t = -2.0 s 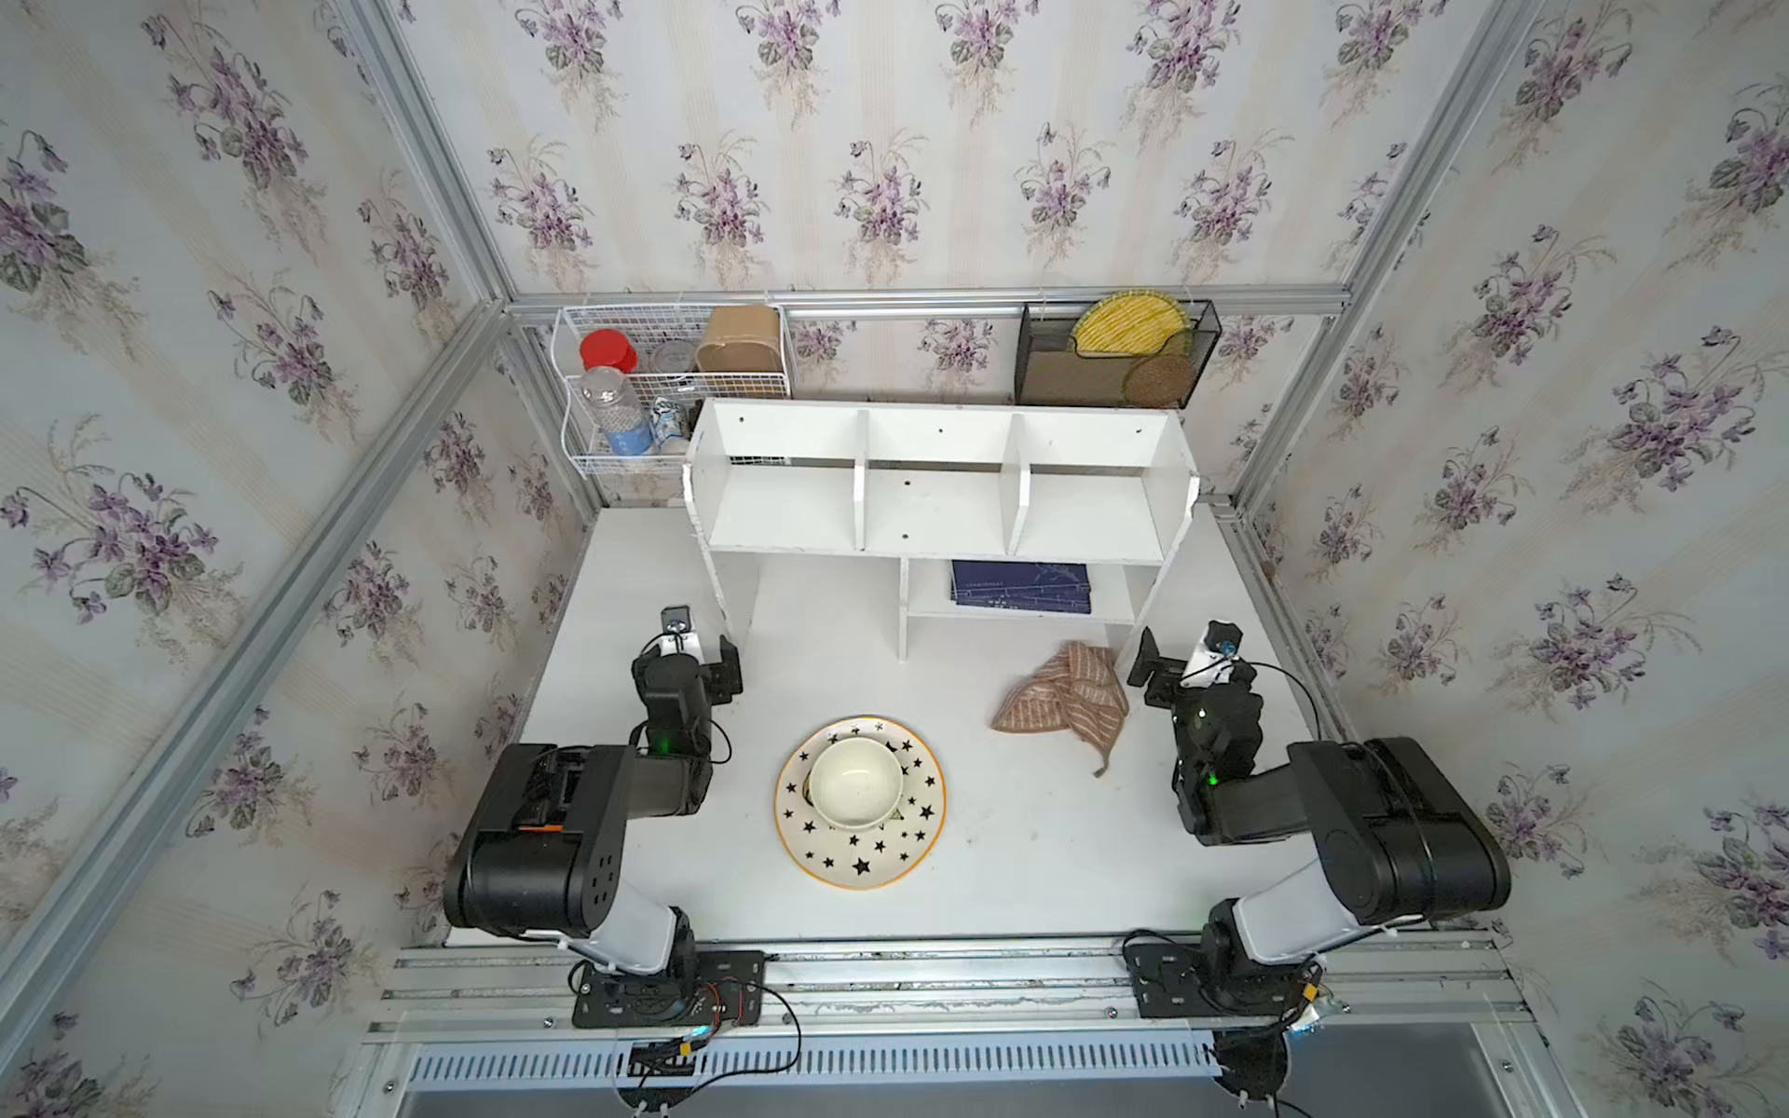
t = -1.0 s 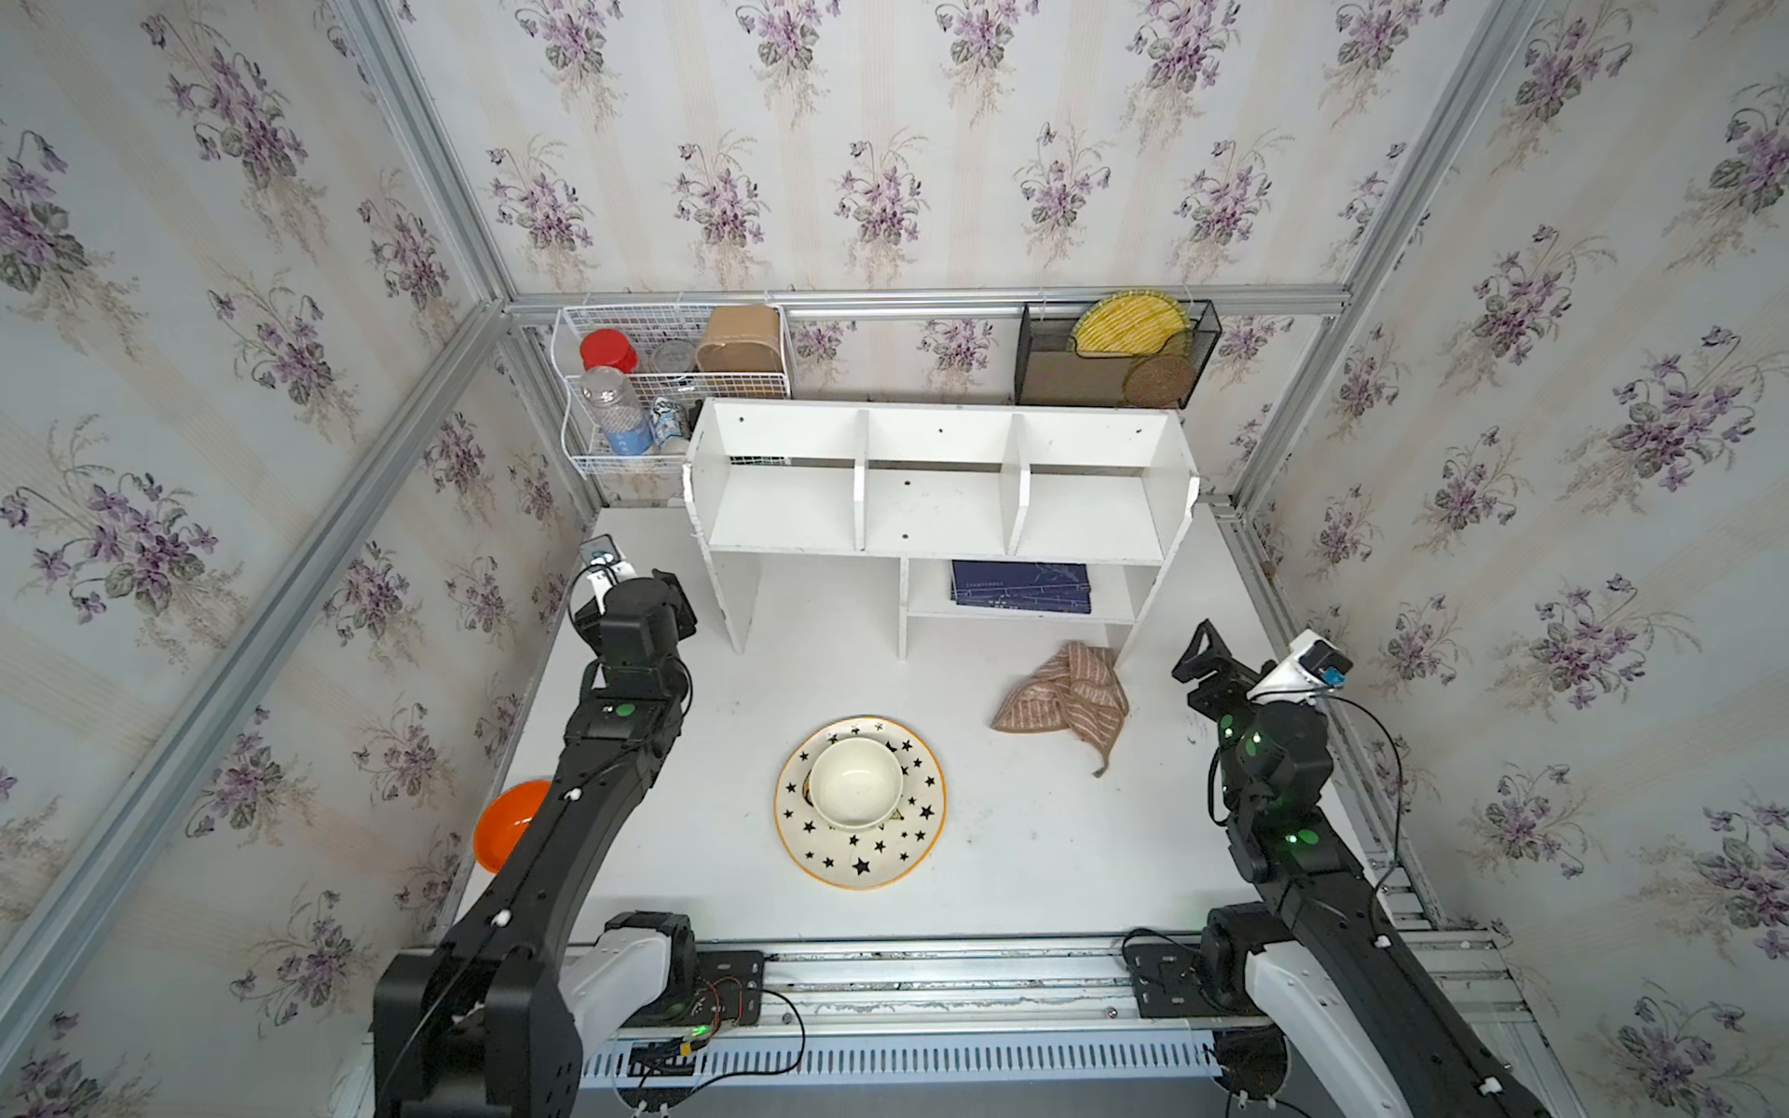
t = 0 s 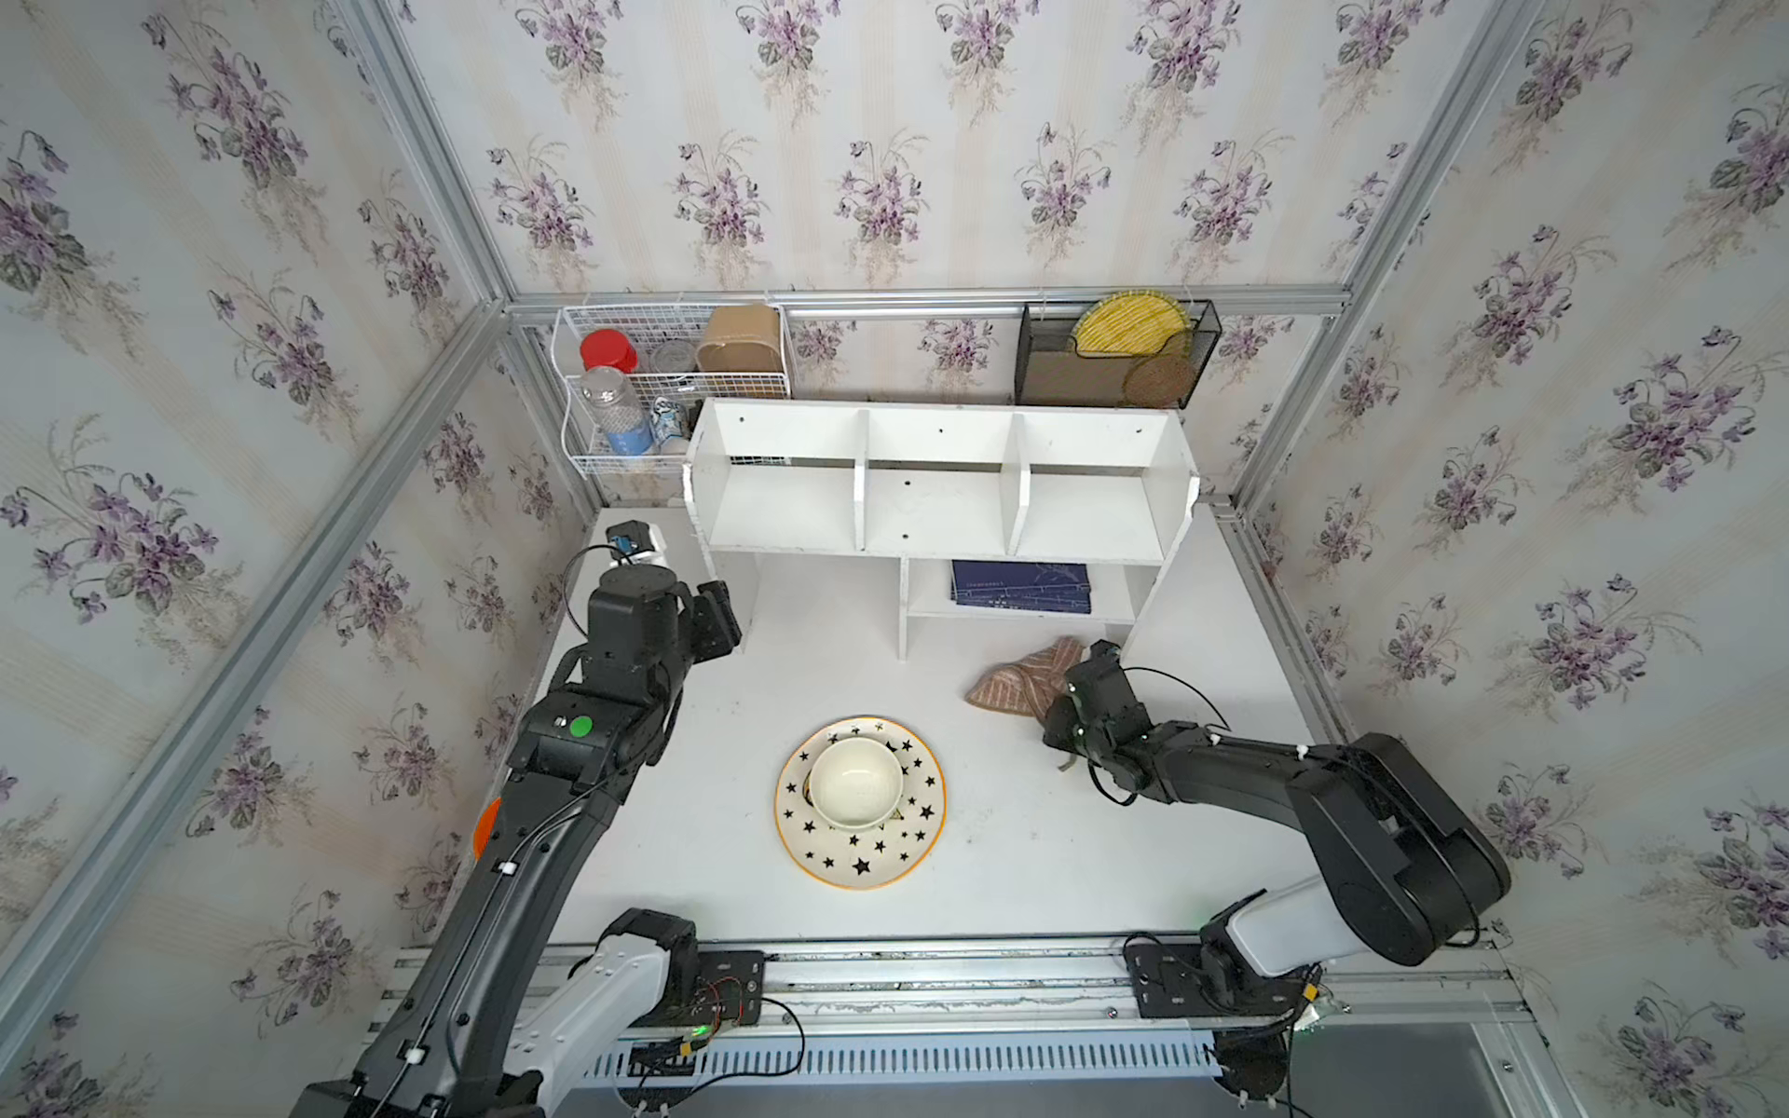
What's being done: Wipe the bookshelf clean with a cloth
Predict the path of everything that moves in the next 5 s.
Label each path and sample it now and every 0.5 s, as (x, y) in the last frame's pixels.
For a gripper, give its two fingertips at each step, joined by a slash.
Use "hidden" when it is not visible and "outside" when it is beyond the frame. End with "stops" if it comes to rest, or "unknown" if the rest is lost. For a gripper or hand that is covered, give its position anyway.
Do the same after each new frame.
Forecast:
brown striped cloth: (1043, 690) (1006, 699) (991, 711) (983, 710) (958, 677) (914, 623) (906, 598) (892, 657) (889, 606) (1041, 584) (936, 601)
robot's left gripper: (669, 602)/(721, 586) (667, 553)/(730, 534) (661, 543)/(720, 523) (675, 541)/(735, 523) (700, 534)/(723, 527) (711, 534)/(713, 534) stops
robot's right gripper: (1050, 713)/(1070, 719) (1018, 681)/(1022, 681) (998, 689)/(1056, 693) (996, 705)/(1030, 707) (970, 630)/(974, 630) (932, 610)/(937, 609) (928, 572)/(933, 571) (905, 642)/(910, 641) (903, 559)/(908, 558) (1091, 551)/(1096, 551) (957, 569)/(962, 569)

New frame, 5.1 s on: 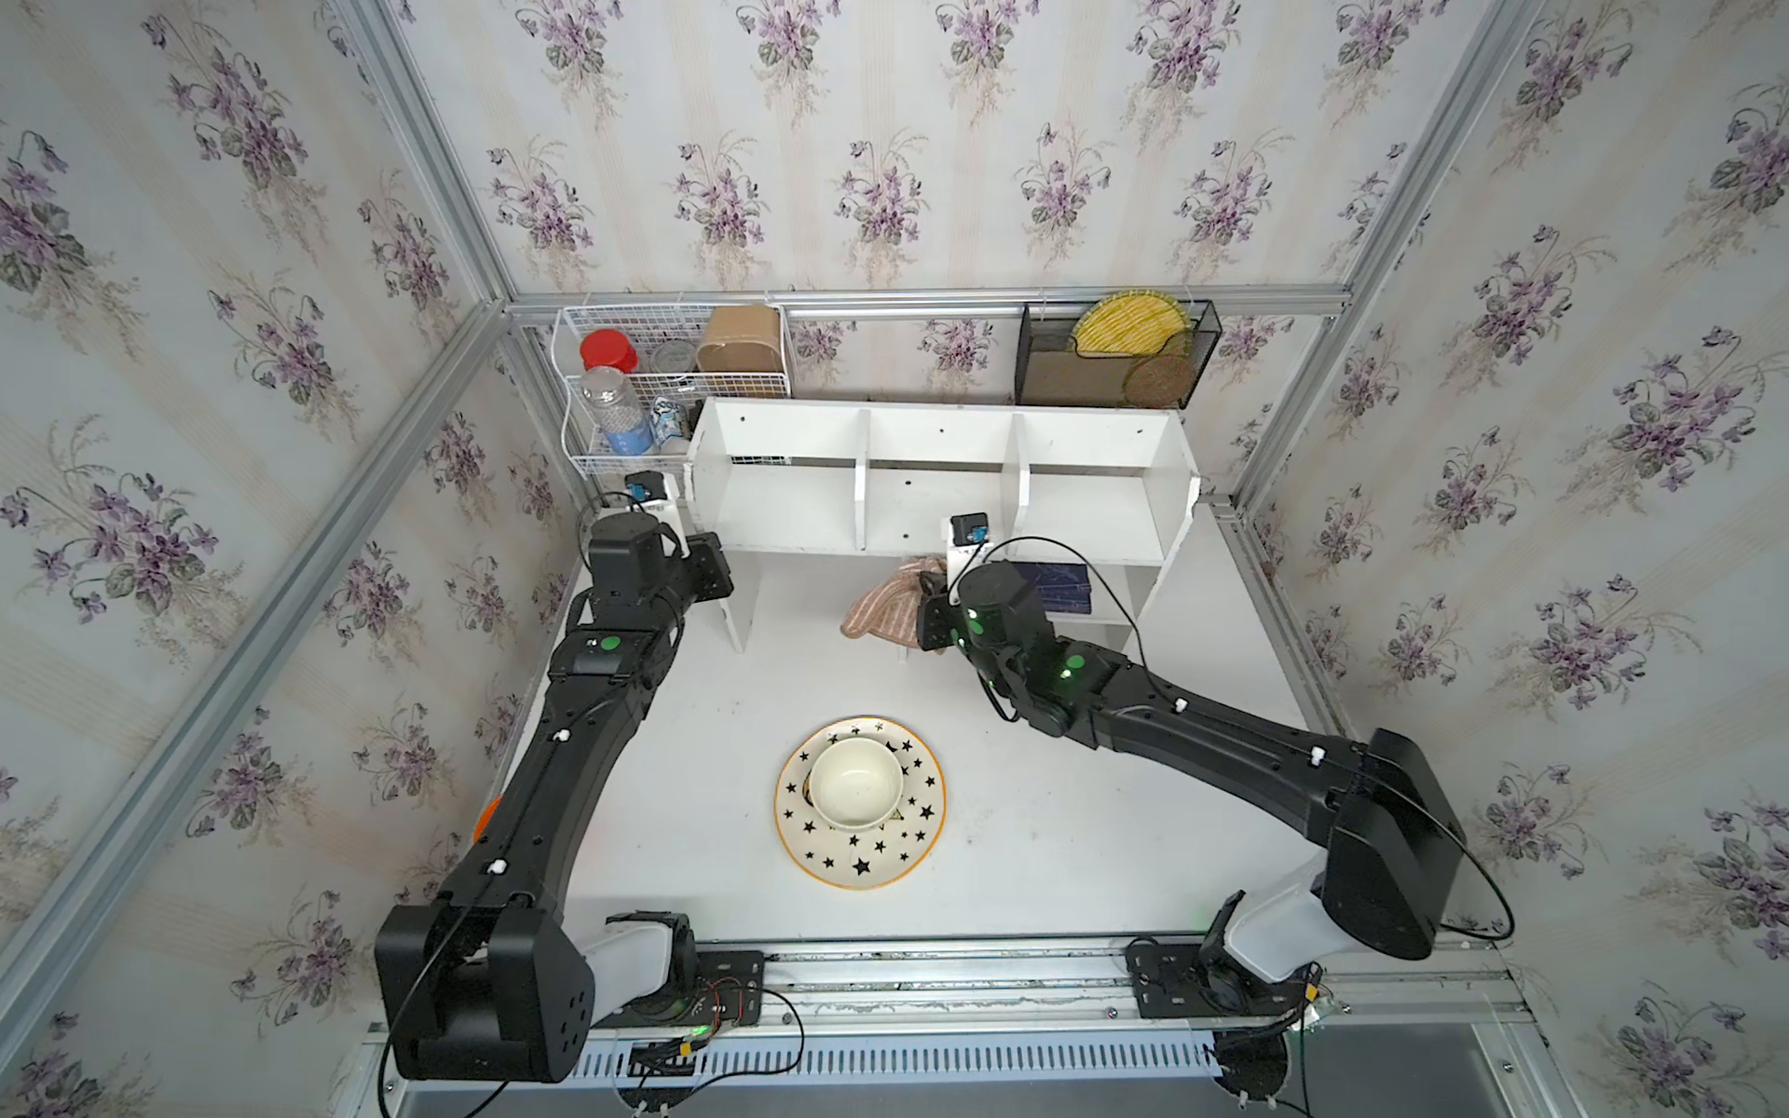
brown striped cloth: (900, 607) (1101, 584) (1107, 651) (1132, 607) (1057, 636) (983, 653) (998, 652) (997, 635) (900, 637) (888, 646) (883, 637)
robot's left gripper: (711, 538)/(712, 538) (712, 540)/(714, 539) (715, 541)/(716, 540) (716, 538)/(717, 538) (717, 539)/(718, 539) (719, 539)/(721, 539) (721, 539)/(722, 539) (721, 538)/(722, 538) (724, 538)/(725, 538) (655, 552)/(710, 538) (765, 620)/(808, 611)
robot's right gripper: (926, 573)/(932, 572) (1132, 548)/(1137, 550) (1150, 632)/(1155, 634) (1176, 562)/(1181, 564) (1121, 638)/(1126, 639) (952, 623)/(957, 623) (1034, 627)/(1038, 628) (1006, 620)/(1011, 620) (920, 576)/(925, 576) (905, 614)/(909, 613) (890, 619)/(894, 618)

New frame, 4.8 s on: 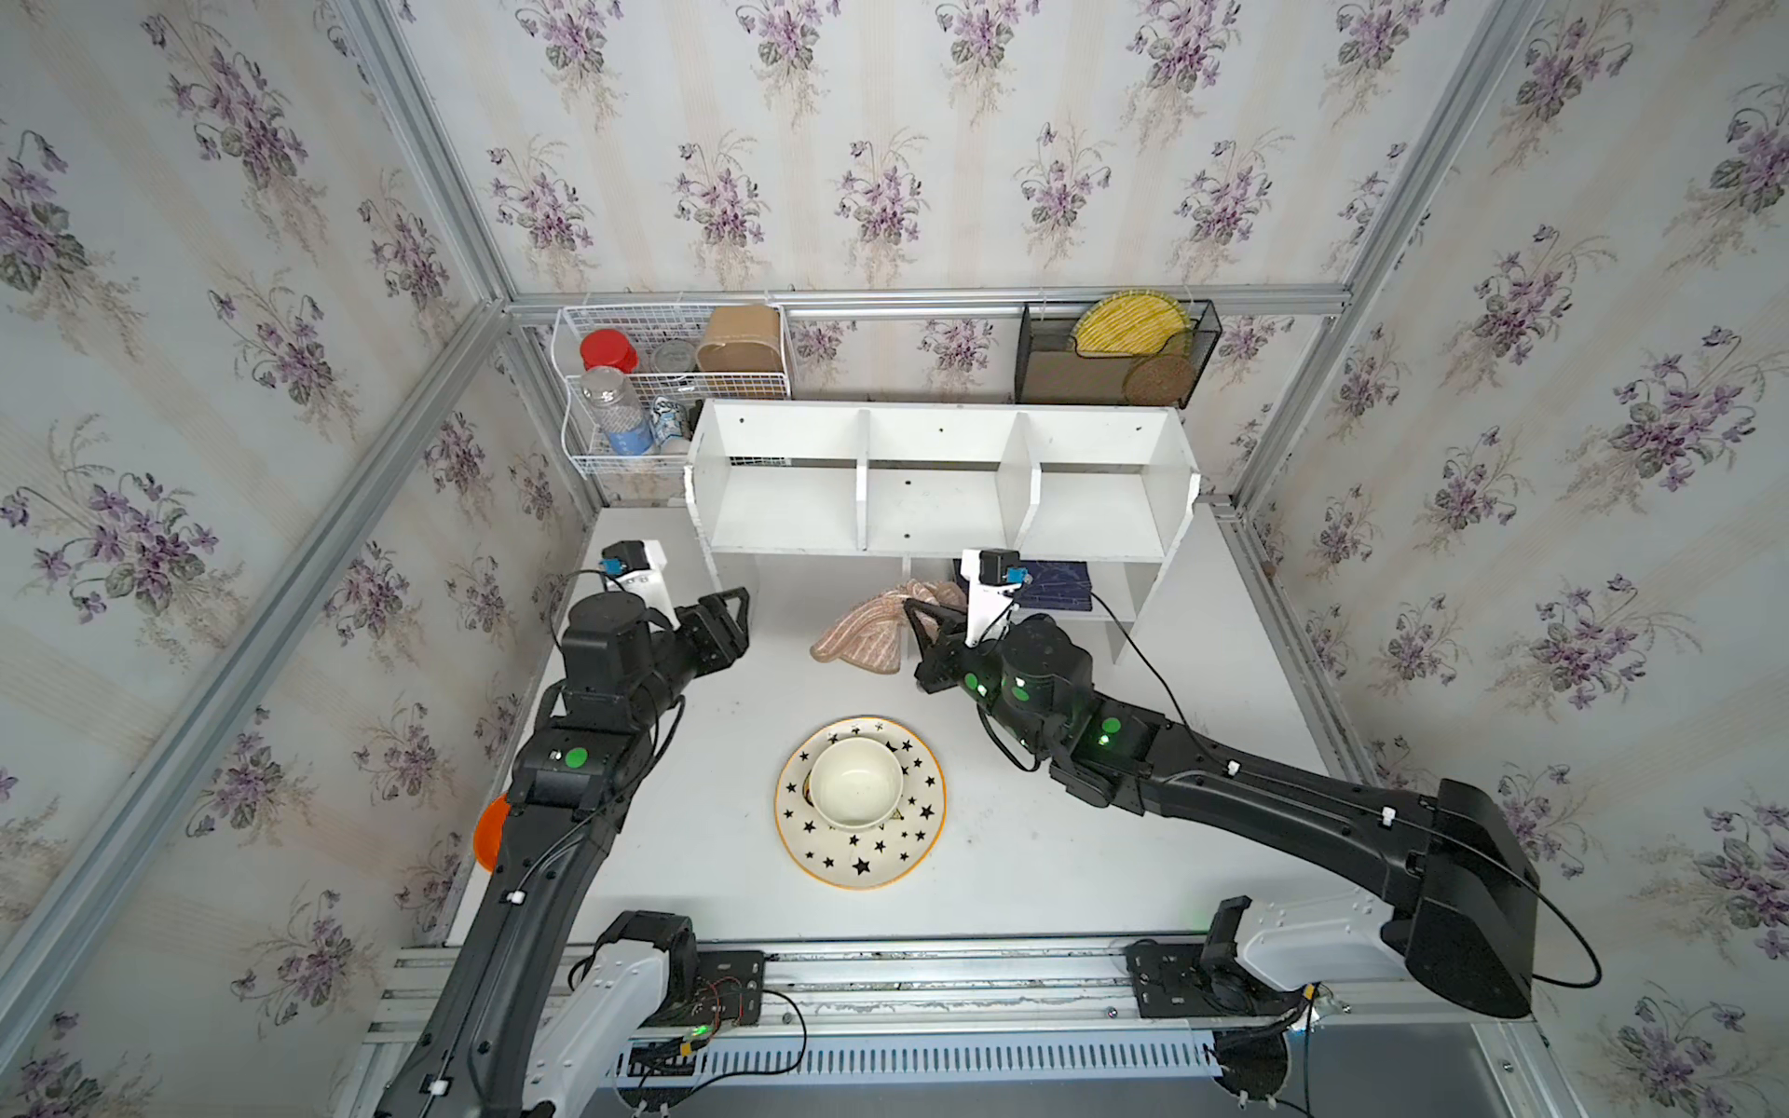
brown striped cloth: (883, 629) (883, 650) (890, 656) (876, 659) (843, 617) (773, 598) (753, 577) (785, 577) (807, 579) (862, 601) (827, 617)
robot's left gripper: (703, 607)/(745, 592) (831, 624)/(853, 616) (842, 598)/(848, 597) (874, 614)/(878, 614) (852, 593)/(853, 593) (772, 564)/(774, 564) (755, 536)/(758, 536) (783, 522)/(786, 522) (818, 547)/(820, 547) (876, 568)/(879, 568) (850, 543)/(852, 543)
robot's right gripper: (908, 603)/(912, 602) (870, 628)/(873, 626) (907, 623)/(909, 623) (889, 624)/(891, 623) (915, 611)/(938, 607) (1121, 514)/(1185, 545) (1158, 503)/(1205, 519) (1154, 518)/(1166, 518) (1200, 524)/(1211, 524) (1160, 513)/(1171, 513) (1162, 516)/(1174, 516)

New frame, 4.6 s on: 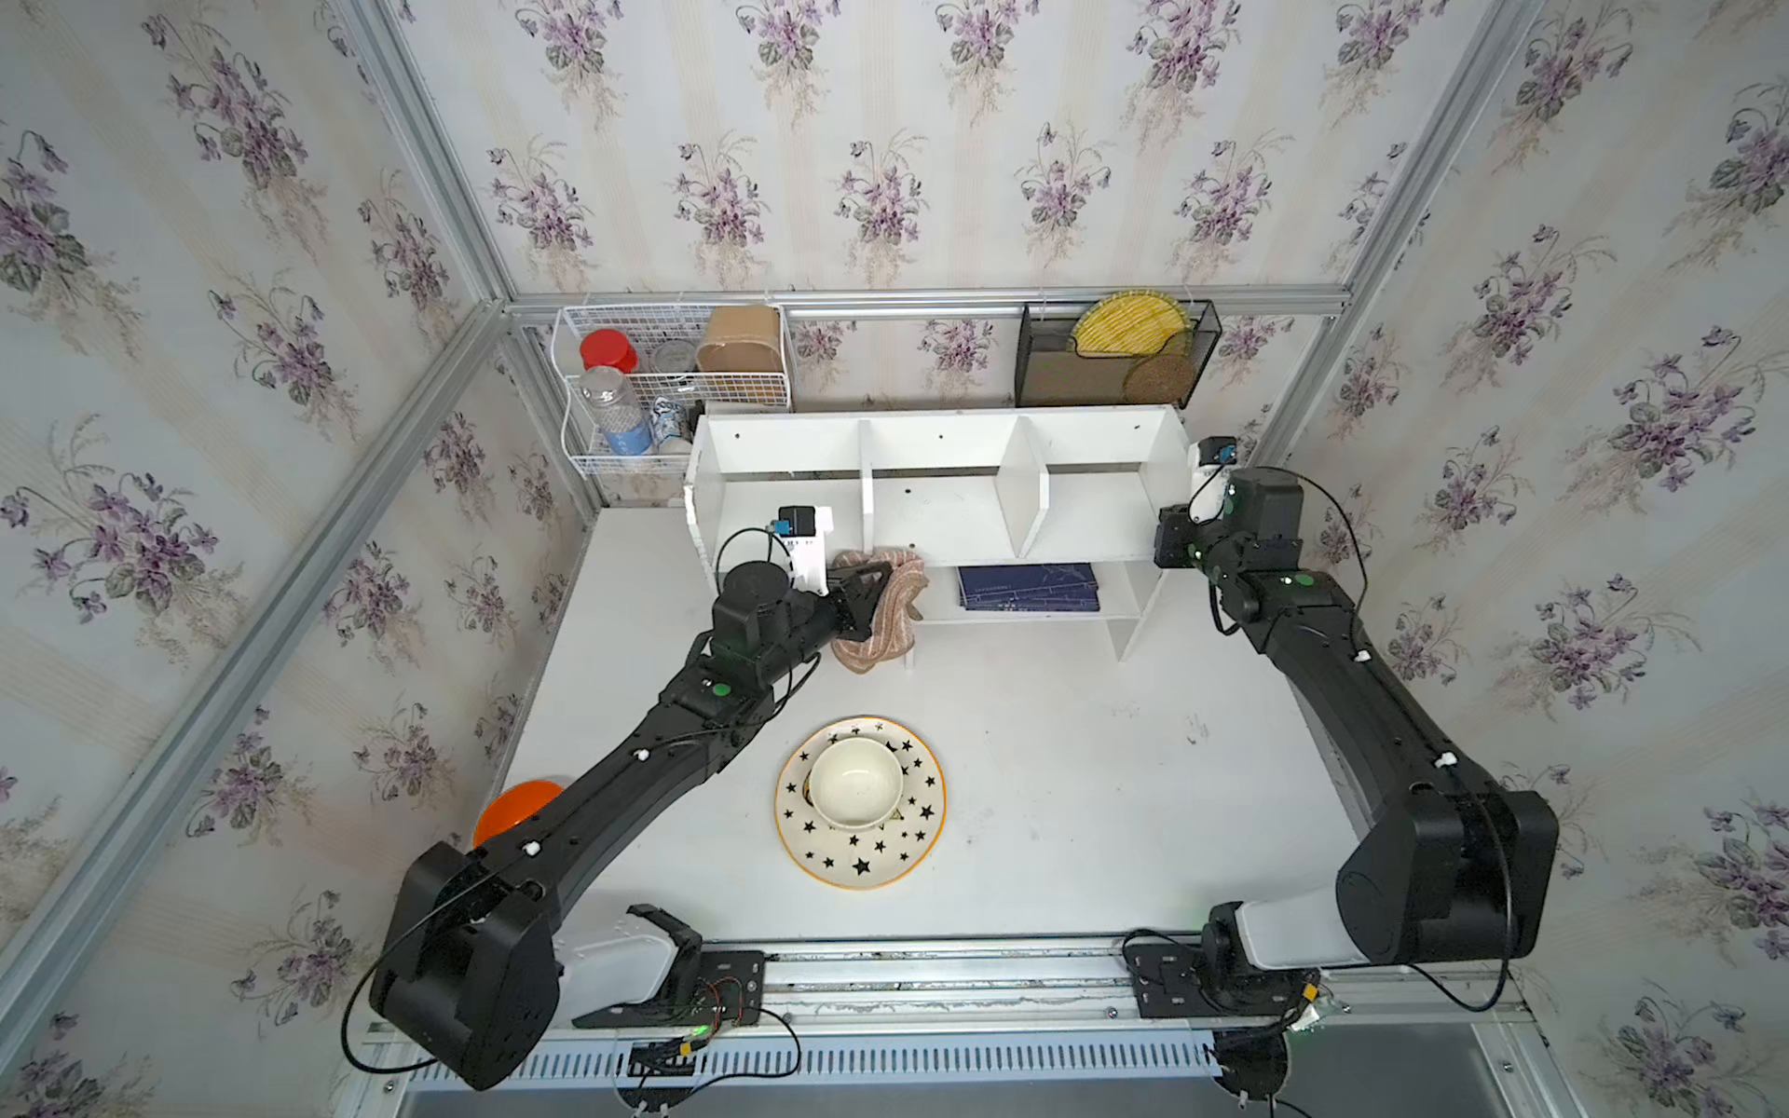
brown striped cloth: (878, 607) (809, 620) (740, 634) (720, 663) (721, 646) (733, 638) (744, 592) (754, 540) (767, 519) (783, 546) (783, 564)
robot's left gripper: (886, 566)/(888, 566) (805, 539)/(808, 539) (687, 579)/(690, 578) (717, 634)/(720, 633) (712, 590)/(714, 588) (732, 606)/(734, 604) (741, 564)/(743, 563) (741, 482)/(744, 481) (767, 467)/(770, 467) (786, 508)/(791, 506) (744, 518)/(789, 500)
robot's right gripper: (1159, 512)/(1170, 512) (1163, 517)/(1174, 517) (1163, 517)/(1175, 517) (1163, 517)/(1174, 517) (1190, 479)/(1238, 488) (1110, 492)/(1113, 492) (1057, 504)/(1059, 504) (1038, 511)/(1041, 511) (1023, 520)/(1026, 519) (1052, 506)/(1096, 504) (1176, 496)/(1254, 515)

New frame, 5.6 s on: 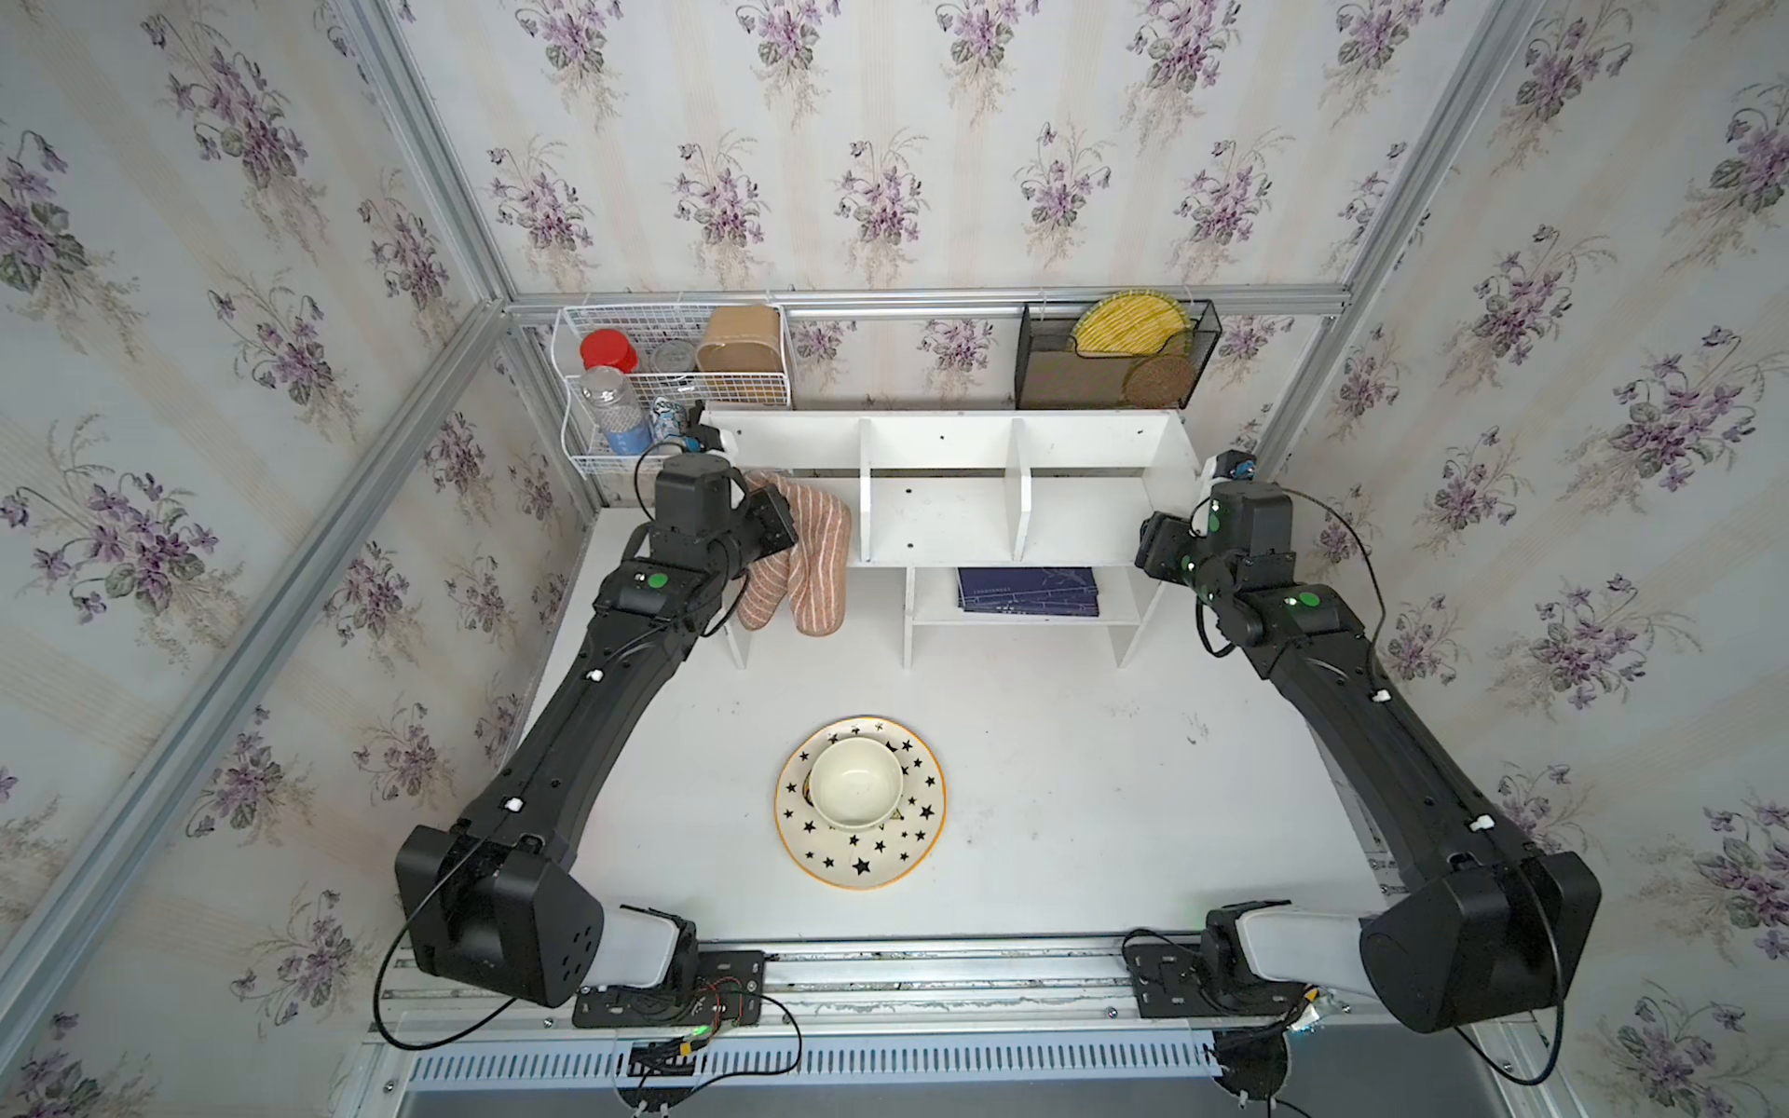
brown striped cloth: (794, 553) (794, 506) (802, 530) (791, 527) (793, 529) (799, 510) (792, 517) (813, 517) (866, 517) (941, 516) (951, 514)
robot's left gripper: (781, 502)/(784, 501) (765, 479)/(794, 468) (802, 511)/(803, 510) (791, 501)/(793, 500) (759, 494)/(761, 493) (807, 509)/(809, 509) (780, 485)/(782, 484) (771, 481)/(774, 480) (897, 470)/(899, 471) (959, 454)/(962, 454) (942, 480)/(944, 480)

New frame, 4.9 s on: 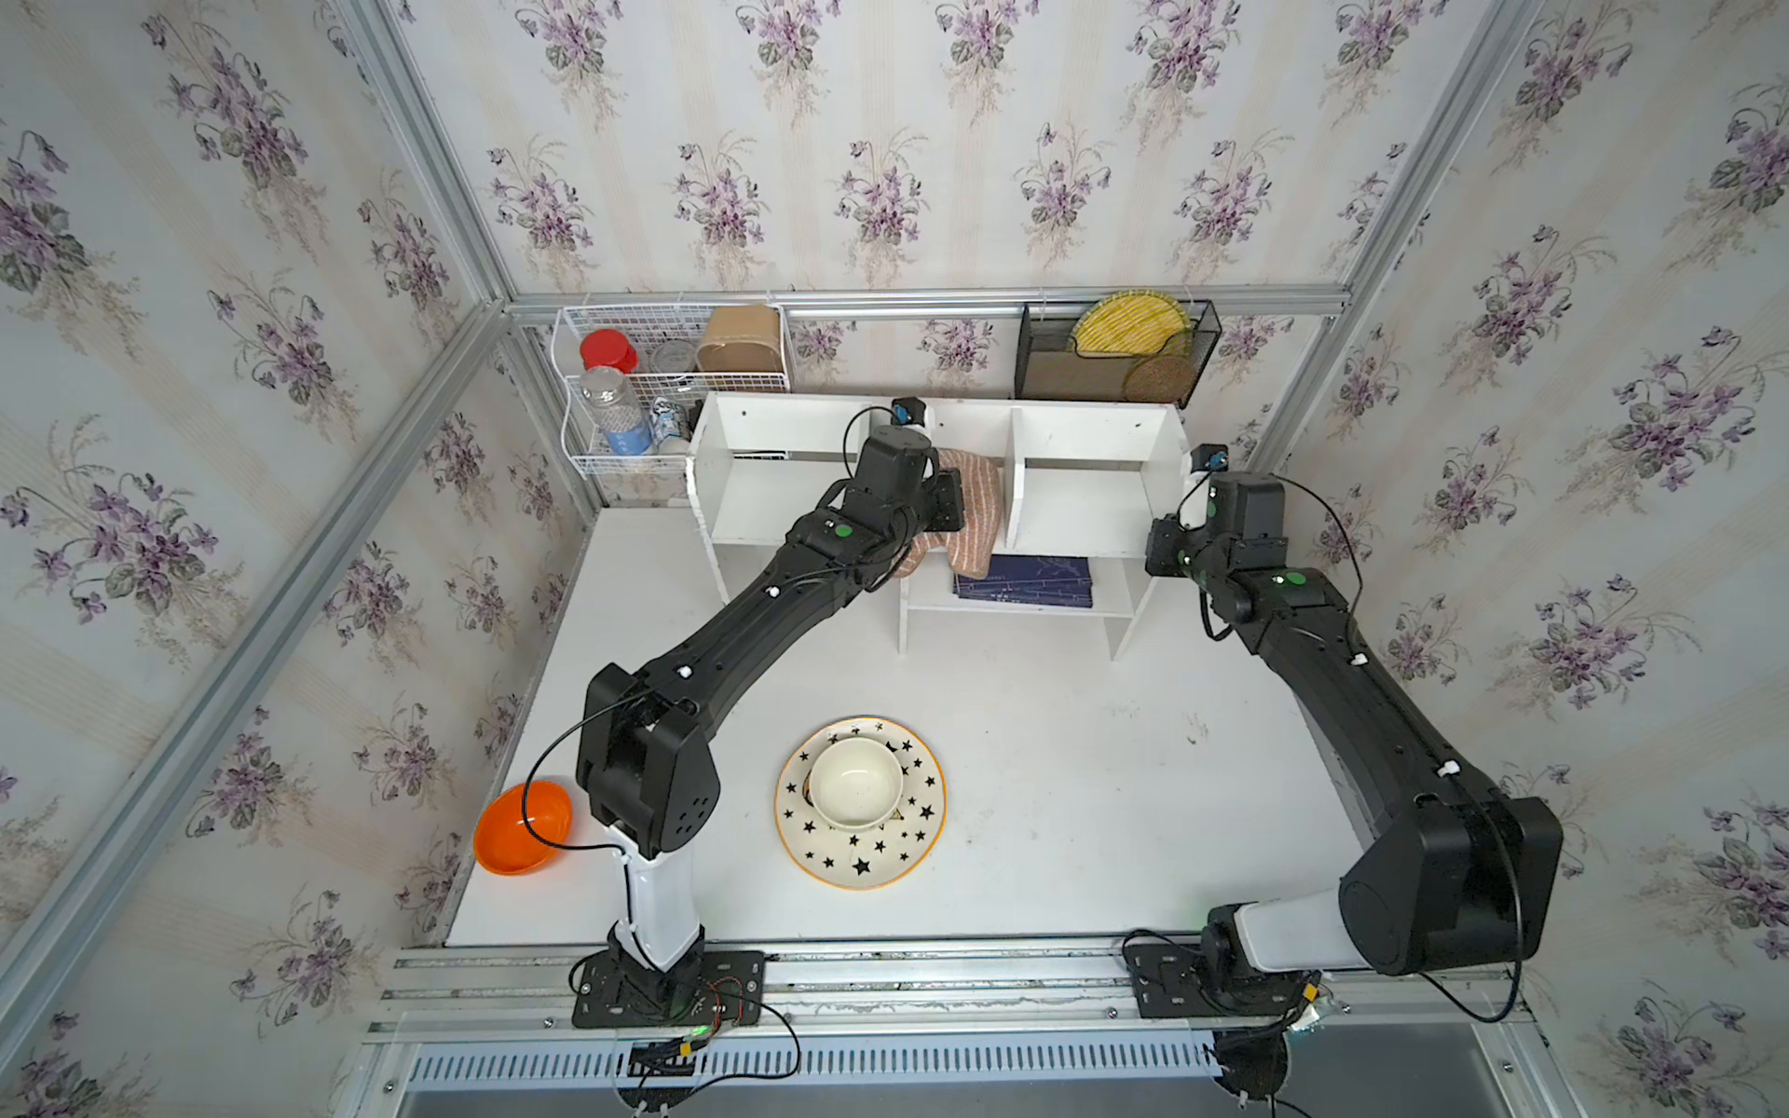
brown striped cloth: (950, 514) (956, 509) (934, 517) (953, 517) (936, 511) (958, 567) (928, 591) (965, 570) (1002, 549) (1040, 539) (1079, 537)
robot's left gripper: (949, 479)/(952, 479) (955, 472)/(958, 472) (932, 473)/(935, 473) (949, 480)/(951, 480) (946, 460)/(949, 460) (967, 526)/(968, 528) (931, 529)/(933, 531) (917, 523)/(921, 526) (709, 549)/(784, 555) (619, 606)/(690, 588) (687, 514)/(716, 502)
robot's right gripper: (1155, 527)/(1166, 527) (1155, 525)/(1166, 525) (1155, 525)/(1166, 526) (1156, 525)/(1167, 526) (1183, 466)/(1257, 480) (993, 519)/(1041, 470) (948, 610)/(955, 549) (901, 582)/(903, 578) (985, 541)/(989, 540) (1029, 538)/(1034, 538) (1123, 516)/(1129, 517)

